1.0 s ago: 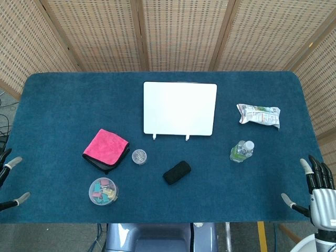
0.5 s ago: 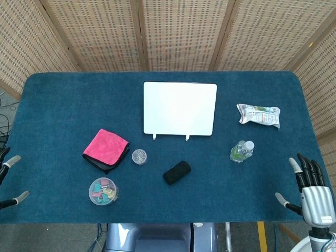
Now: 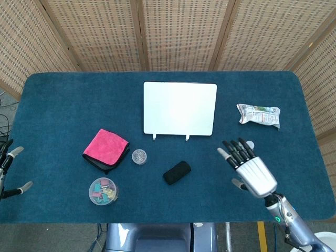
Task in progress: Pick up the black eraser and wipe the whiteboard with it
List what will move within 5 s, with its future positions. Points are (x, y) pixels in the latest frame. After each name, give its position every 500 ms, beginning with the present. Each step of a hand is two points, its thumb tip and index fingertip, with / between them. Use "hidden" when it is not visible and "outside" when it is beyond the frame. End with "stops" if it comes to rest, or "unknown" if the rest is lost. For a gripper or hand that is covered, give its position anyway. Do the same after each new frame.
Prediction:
black eraser: (177, 173) (177, 173) (177, 173) (177, 173) (177, 167) (175, 133) (179, 113) (180, 113) (180, 112) (183, 114) (185, 115)
left robot hand: (32, 182)/(23, 148) (32, 177)/(22, 143) (33, 176)/(24, 142) (32, 175)/(23, 141) (32, 176)/(23, 142) (33, 176)/(24, 141) (32, 174)/(22, 140) (31, 174)/(21, 140) (31, 175)/(21, 140) stops
right robot hand: (233, 180)/(218, 149) (204, 185)/(178, 163) (192, 182)/(165, 163) (185, 183)/(160, 166) (179, 176)/(162, 161) (176, 143)/(162, 125) (180, 122)/(167, 104) (179, 121)/(166, 100) (179, 120)/(166, 94) (181, 120)/(169, 93) (183, 119)/(174, 93)

